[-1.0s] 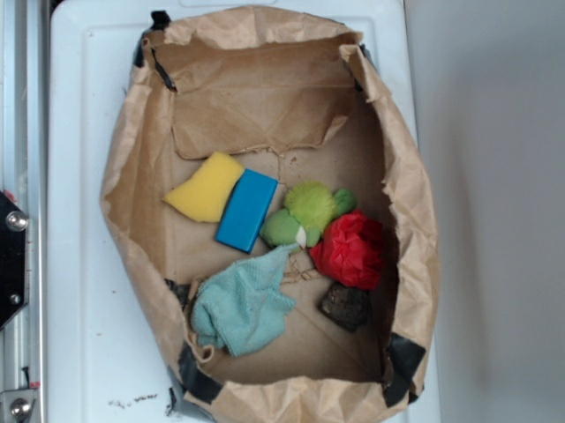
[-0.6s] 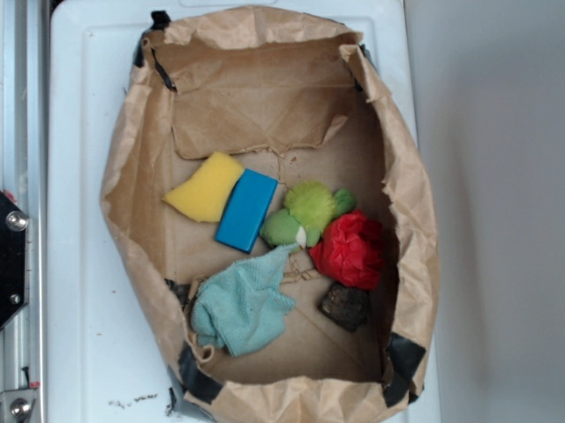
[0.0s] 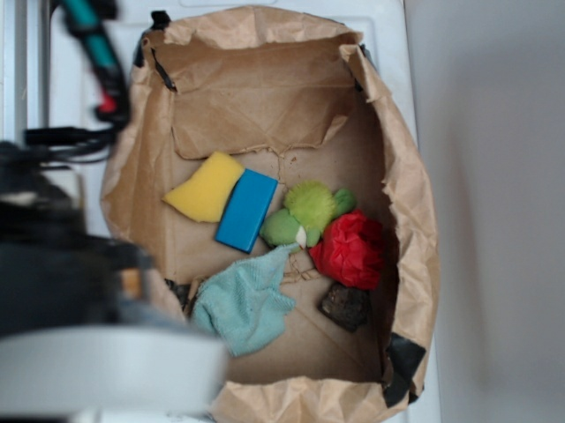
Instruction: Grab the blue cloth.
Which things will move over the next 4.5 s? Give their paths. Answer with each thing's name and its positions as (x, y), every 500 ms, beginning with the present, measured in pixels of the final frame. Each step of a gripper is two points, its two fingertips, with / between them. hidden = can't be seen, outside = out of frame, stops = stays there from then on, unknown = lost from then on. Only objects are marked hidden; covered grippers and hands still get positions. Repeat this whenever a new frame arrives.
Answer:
light blue cloth: (243, 302) (243, 302) (243, 302) (243, 302) (243, 302) (245, 303) (248, 303) (244, 298) (267, 258) hidden
robot's right gripper: (98, 223)/(98, 358) (211, 186)/(233, 293) (252, 204)/(282, 293) (228, 249)/(251, 329) (223, 262)/(239, 339) (225, 278)/(232, 318) (236, 288)/(241, 309) (227, 287)/(231, 309) (269, 263)/(275, 291) (266, 257)/(272, 289)

